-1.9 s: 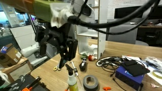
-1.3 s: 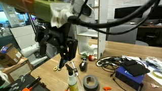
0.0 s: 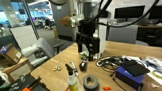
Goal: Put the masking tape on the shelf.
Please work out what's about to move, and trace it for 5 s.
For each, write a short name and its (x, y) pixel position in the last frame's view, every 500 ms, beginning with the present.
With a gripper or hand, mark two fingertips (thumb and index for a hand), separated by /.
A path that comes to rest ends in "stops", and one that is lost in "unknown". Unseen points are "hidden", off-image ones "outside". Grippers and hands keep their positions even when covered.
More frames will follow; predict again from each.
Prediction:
human hand holding a controller: outside (1, 45)/(2, 51) (2, 53)/(5, 57) (3, 55)/(7, 57) (3, 56)/(8, 57) (1, 60)/(4, 61) (1, 62)/(5, 64) (3, 64)/(9, 65) (7, 64)/(14, 65) (8, 65)/(15, 66) (7, 61)/(13, 62)
gripper: (90, 60)/(80, 53) (98, 67)/(89, 59) (101, 74)/(94, 66) (101, 83)/(94, 74) (96, 84)/(91, 75) (91, 83)/(87, 74) (88, 86)/(84, 77) outside/(84, 81) outside/(87, 84) outside/(90, 85) outside/(93, 90)

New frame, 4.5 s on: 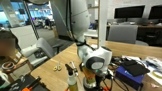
dark grey tape roll: (91, 83) (91, 84) (91, 76) (92, 68) (86, 52) (79, 37) (77, 28) (79, 30) (81, 34) (84, 30) (86, 29)
human hand holding a controller: (8, 65)/(15, 66) (6, 61)/(13, 62) outside outside outside outside outside outside (0, 24)/(2, 25) (0, 24)/(2, 25) (2, 22)/(4, 24)
gripper: outside/(90, 85) outside/(93, 90) (97, 89)/(95, 87) (97, 74)/(95, 73) (92, 55)/(90, 54) (83, 34)/(82, 34) (81, 26)/(80, 27) (82, 29)/(82, 30) (84, 34)/(83, 34) (87, 29)/(86, 29) (89, 28)/(88, 28)

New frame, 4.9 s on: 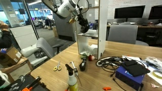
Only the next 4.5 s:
dark grey tape roll: (85, 29) (88, 30) (89, 31) (90, 31) stops
human hand holding a controller: (1, 22)/(4, 24) (5, 22)/(5, 26) (4, 22)/(4, 26) (2, 23)/(3, 26) (0, 24)/(2, 26) outside outside outside outside outside
gripper: (88, 28)/(87, 28) (91, 29)/(91, 29) (94, 28)/(92, 29) (96, 27)/(91, 29) (96, 28)/(91, 30) (91, 28)/(85, 30) (85, 20)/(77, 23) (79, 16)/(68, 19) (68, 20)/(52, 22) (50, 29)/(31, 28)

